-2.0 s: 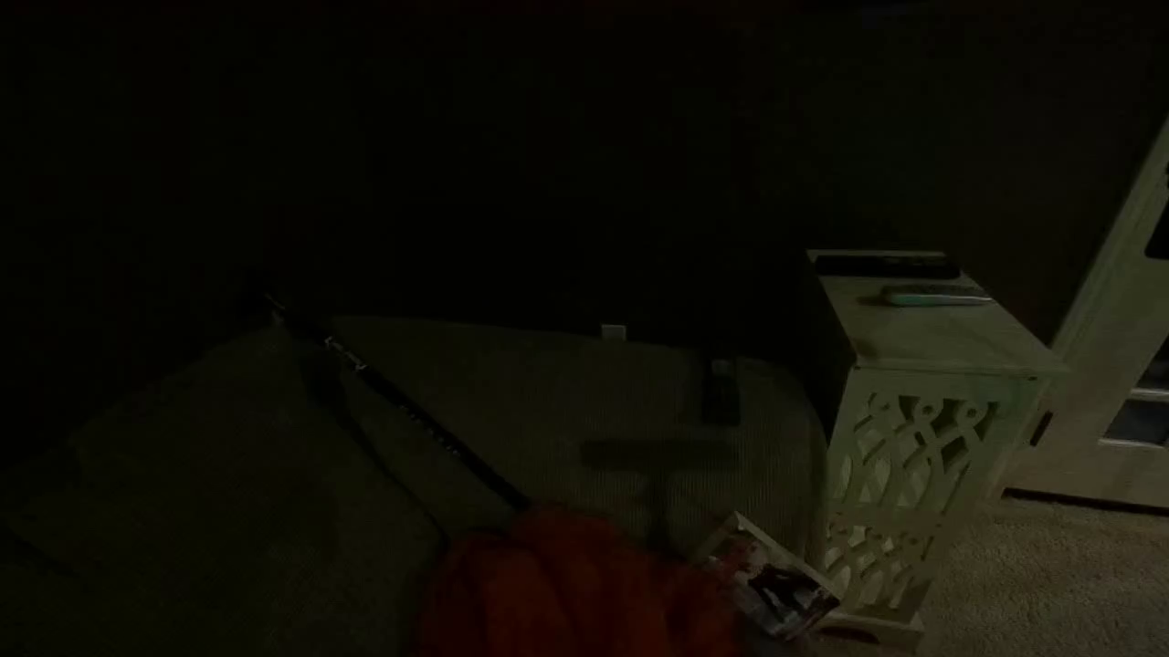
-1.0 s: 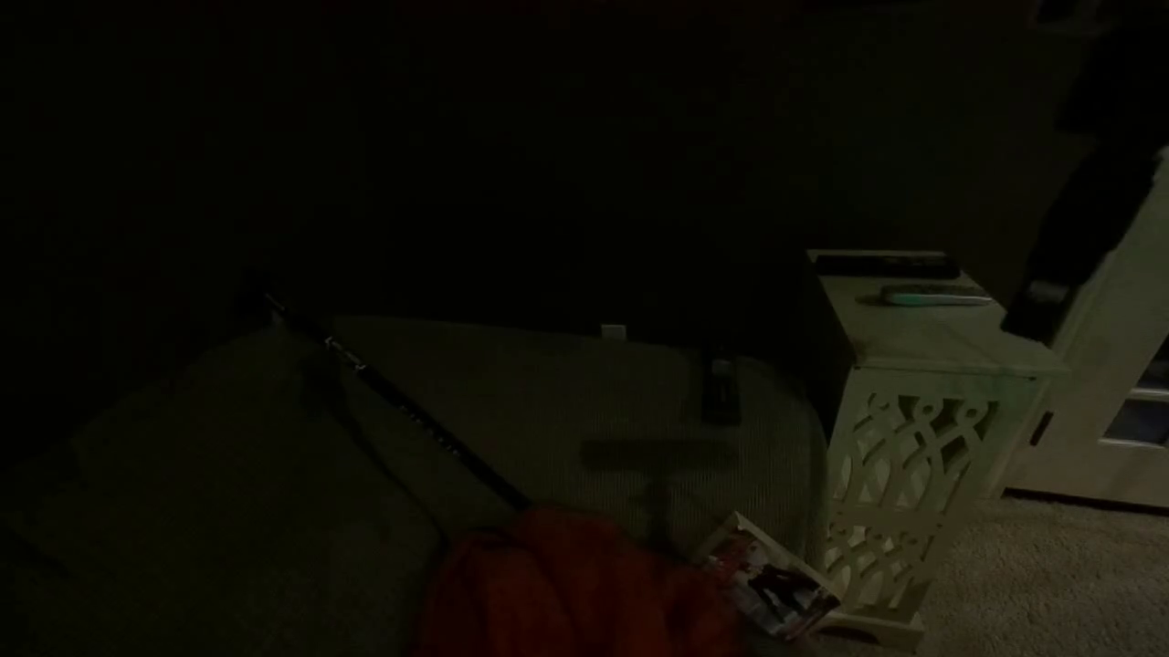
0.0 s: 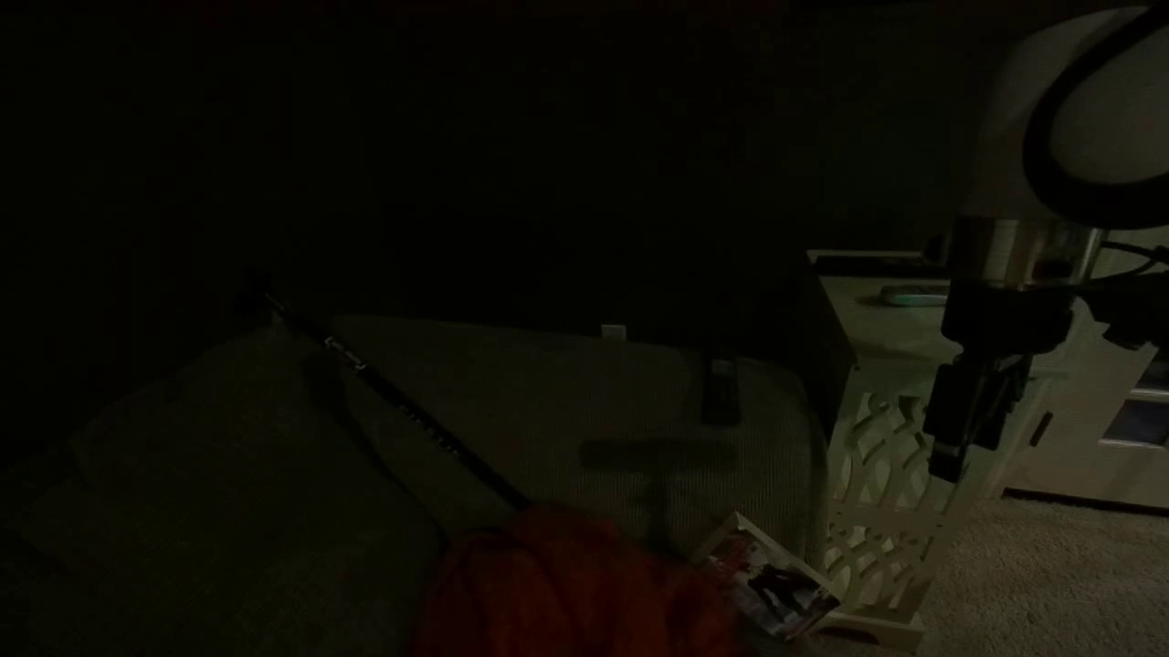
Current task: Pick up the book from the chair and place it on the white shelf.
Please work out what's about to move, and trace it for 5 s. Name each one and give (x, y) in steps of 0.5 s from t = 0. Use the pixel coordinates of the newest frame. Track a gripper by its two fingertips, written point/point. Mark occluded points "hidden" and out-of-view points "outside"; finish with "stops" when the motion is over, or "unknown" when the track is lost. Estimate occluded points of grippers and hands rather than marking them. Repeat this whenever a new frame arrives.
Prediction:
gripper: (980, 444)/(944, 474) (920, 441)/(903, 470) (916, 510)/(941, 551) (928, 571)/(935, 608) (893, 595)/(888, 628) (848, 556)/(844, 592) (824, 564)/(814, 597) (809, 585)/(798, 619) (798, 594)/(792, 616) (790, 598)/(787, 610) (800, 625)/(802, 639)

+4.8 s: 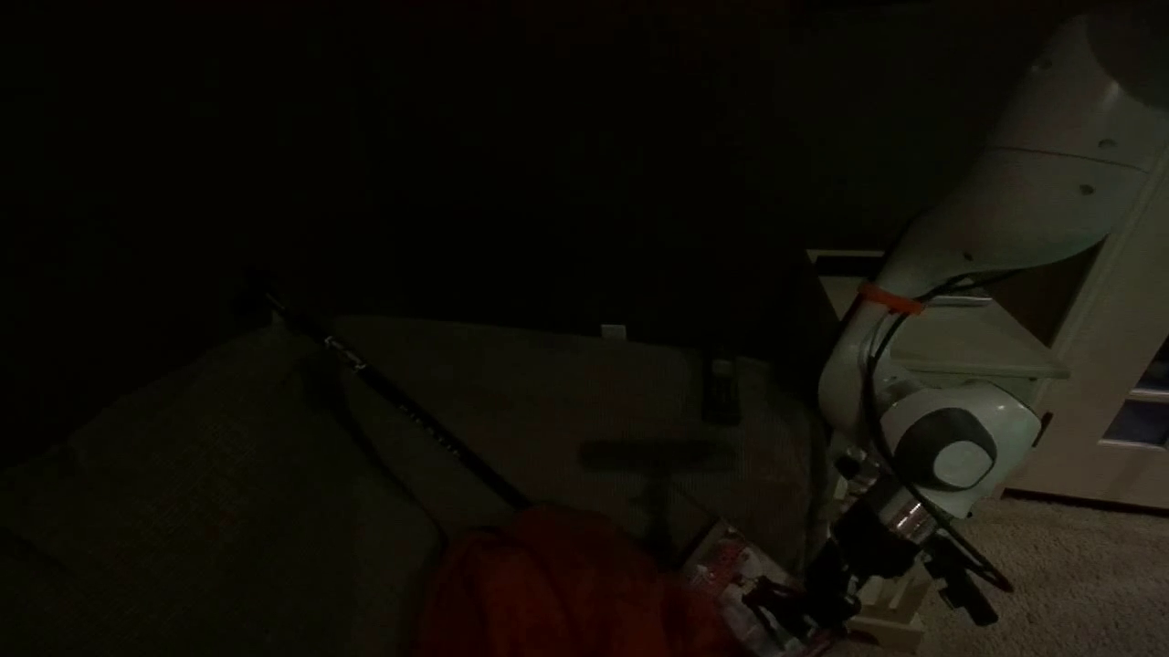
book with illustrated cover: (756, 591) (754, 585) (753, 516) (770, 498) (786, 476) (803, 448) (817, 419) (826, 388) (841, 365) (872, 366) (906, 358)
gripper: (794, 620)/(794, 633) (804, 619)/(805, 633) (789, 533)/(785, 545) (790, 505)/(786, 518) (845, 503)/(848, 523) (837, 458)/(838, 477) (852, 419)/(852, 437) (838, 386)/(837, 404) (913, 375)/(917, 397) (944, 373)/(950, 395) (935, 354)/(941, 376)

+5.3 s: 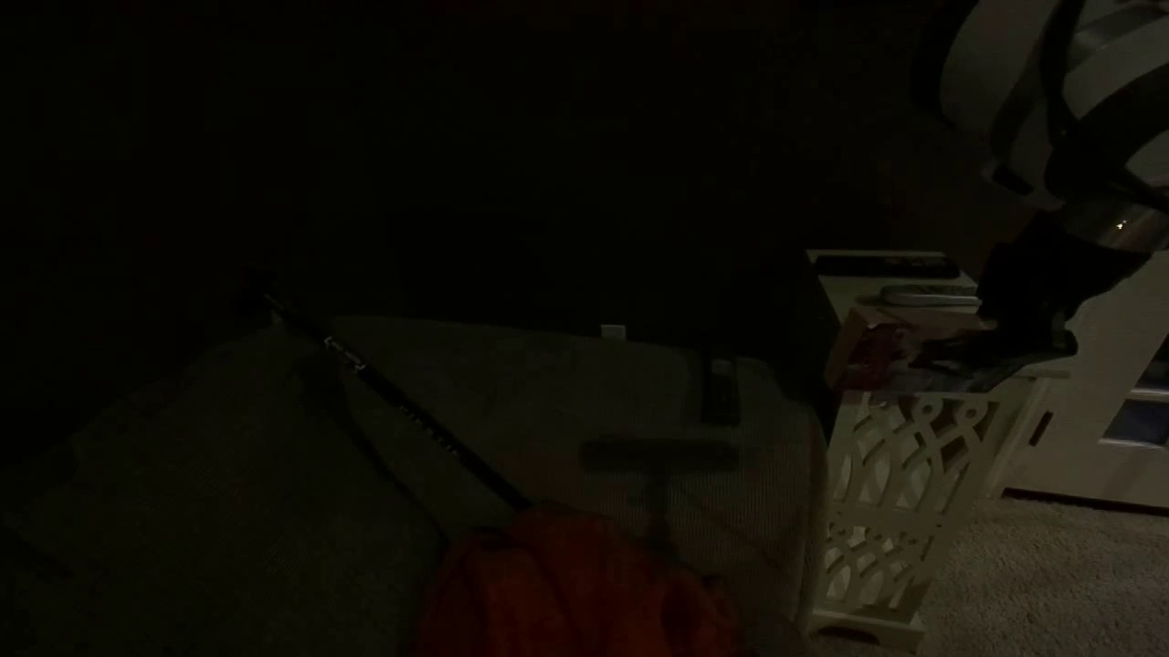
book with illustrated cover: (924, 350) (954, 274) (976, 213) (952, 248) (938, 271) (925, 295) (922, 314) (920, 323) stops
gripper: (970, 343)/(977, 363) (1013, 297)/(1015, 316) (1030, 200)/(1026, 219) (1001, 243)/(997, 261) (994, 256)/(990, 273) (962, 286)/(959, 303) (976, 299)/(973, 317) (981, 301)/(977, 325) (979, 308)/(977, 327) (968, 312)/(968, 358) (973, 315)/(974, 368)

